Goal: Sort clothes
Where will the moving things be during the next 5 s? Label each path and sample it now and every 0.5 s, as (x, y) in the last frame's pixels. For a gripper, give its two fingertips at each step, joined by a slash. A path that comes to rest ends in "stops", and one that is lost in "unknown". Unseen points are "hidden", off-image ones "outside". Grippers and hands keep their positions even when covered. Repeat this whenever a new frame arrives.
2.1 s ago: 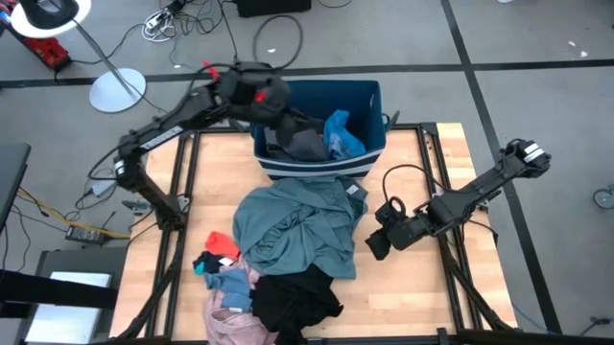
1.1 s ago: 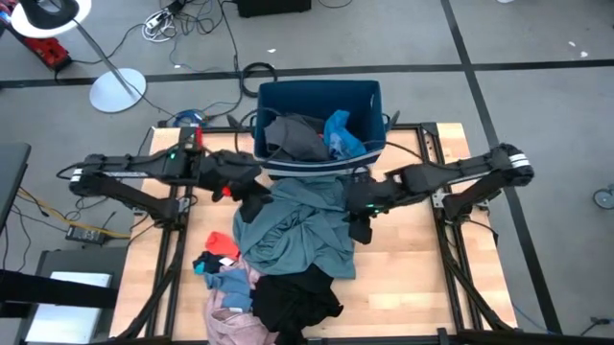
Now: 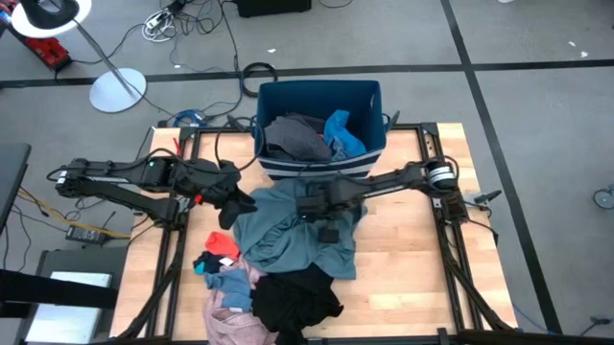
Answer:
teal shirt: (300, 226) (301, 228) (305, 220) (316, 193) (318, 173) (321, 162) (323, 175) (323, 175) (323, 175) (323, 175) (322, 169)
robot's right gripper: (326, 229)/(328, 205) (329, 218)/(329, 217) (340, 190)/(341, 188) (332, 123)/(333, 121) (351, 25)/(353, 23) (337, 87)/(338, 86) (327, 116)/(336, 112) (342, 108)/(358, 103) (342, 185)/(353, 170) (332, 218)/(343, 206) (329, 228)/(333, 223)

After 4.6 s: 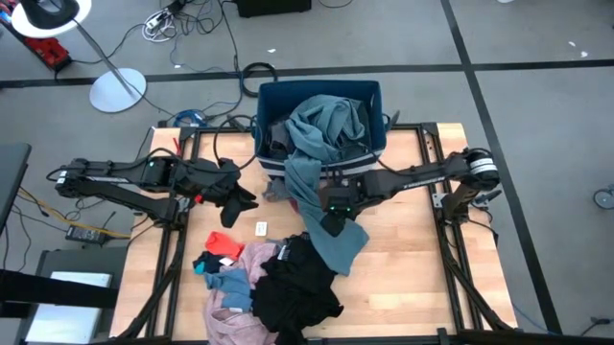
teal shirt: (323, 175) (322, 168) (320, 161) (323, 132) (325, 128) (326, 136) stops
robot's left gripper: (256, 198)/(258, 205) (256, 201)/(258, 208) (256, 200)/(258, 208) (256, 200)/(258, 207) (253, 193)/(256, 200) (253, 189)/(257, 196) (253, 187)/(257, 194) (253, 186)/(256, 193) (253, 186)/(256, 193) (254, 193)/(256, 201) (260, 199)/(261, 207)
robot's right gripper: (333, 220)/(343, 208) (331, 228)/(332, 226) (320, 201)/(320, 201) (321, 99)/(321, 99) (316, 80)/(316, 80) (326, 132)/(326, 132) (328, 154)/(328, 154) (321, 135)/(327, 132) (333, 124)/(345, 118) (342, 158)/(351, 147) (350, 196)/(359, 184)

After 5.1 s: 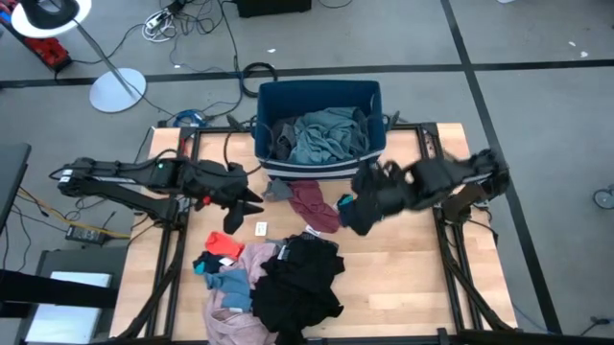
black garment: (297, 287) (297, 287) (297, 287) (298, 287) (299, 287) (302, 284) (302, 237) (300, 172) (291, 124) (295, 158) (295, 166)
robot's left gripper: (263, 202)/(264, 211) (275, 241)/(273, 250) (284, 251)/(283, 261) (288, 268)/(286, 278) (288, 270)/(288, 270) (293, 238)/(293, 238) (294, 180)/(295, 180) (300, 94)/(300, 94) (282, 24)/(282, 24) (307, 100)/(307, 100) (315, 123)/(319, 131)
robot's right gripper: (352, 205)/(361, 193) (352, 243)/(361, 234) (359, 257)/(366, 248) (369, 275)/(375, 265) (374, 280)/(381, 270) (368, 277)/(376, 269) (365, 275)/(373, 269) (359, 268)/(367, 263) (353, 261)/(362, 257) stops

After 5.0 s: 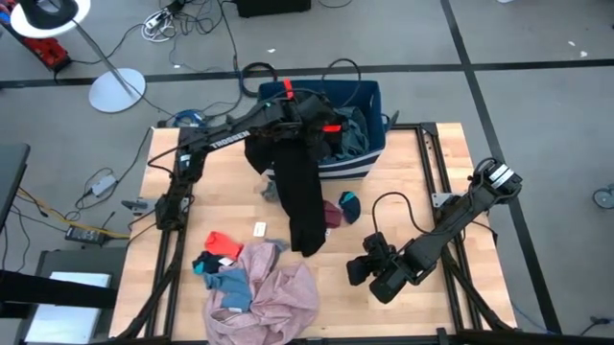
black garment: (295, 166) (294, 164) (293, 161) (293, 161) (293, 161) (293, 161) (300, 162) (302, 144) (302, 126) (293, 100) (294, 103)
robot's left gripper: (315, 123)/(319, 131) (308, 110)/(316, 120) (302, 167)/(310, 178) (291, 223)/(299, 230) (282, 212)/(290, 217) (287, 198)/(293, 204) (319, 201)/(319, 201) (319, 136)/(319, 136) (294, 59)/(294, 59) (265, 16)/(265, 16) (280, 25)/(280, 25)
robot's right gripper: (349, 263)/(357, 259) (348, 264)/(356, 260) (348, 270)/(356, 265) (349, 280)/(356, 275) (347, 288)/(354, 282) (346, 285)/(352, 280) (342, 279)/(349, 274) (342, 278)/(349, 273) (339, 274)/(346, 269) (335, 271)/(342, 266) (332, 265)/(339, 261)

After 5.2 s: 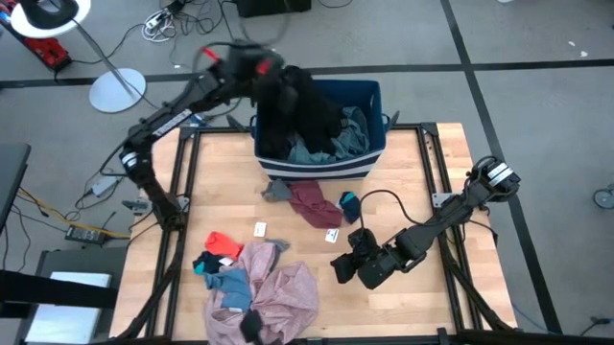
robot's left gripper: (298, 82)/(298, 82) (311, 131)/(313, 132) (313, 112)/(318, 115) (280, 130)/(287, 135) (279, 177)/(285, 185) (268, 232)/(271, 240) (249, 252)/(250, 261) (242, 265)/(241, 274) (227, 259)/(228, 268) (232, 267)/(232, 276) (233, 279)/(234, 281)
robot's right gripper: (332, 263)/(339, 260) (330, 264)/(338, 260) (331, 262)/(338, 258) (330, 268)/(335, 261) (323, 264)/(327, 257) (316, 264)/(319, 257) (312, 253)/(316, 247) (313, 253)/(317, 247) (315, 255)/(319, 249) (316, 259)/(321, 253) (317, 262)/(321, 255)

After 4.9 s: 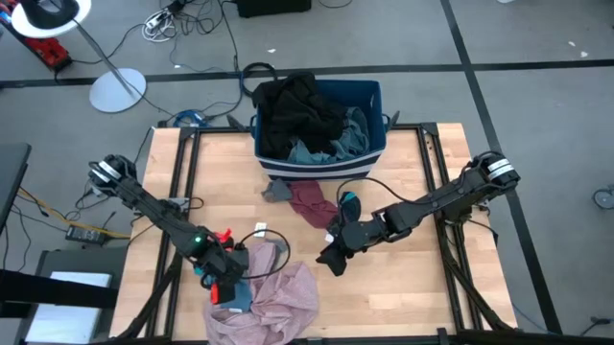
small slate-blue garment: (231, 287) (252, 235) (273, 182) (295, 129) (304, 139) (311, 148) stops
robot's left gripper: (234, 277)/(234, 281) (235, 265)/(235, 265) (264, 205)/(264, 205) (287, 119)/(287, 119) (298, 113)/(302, 117) (293, 134)/(296, 141) (254, 198)/(256, 205) (234, 255)/(235, 263) (228, 276)/(230, 284) (240, 279)/(242, 286) (245, 281)/(245, 281)

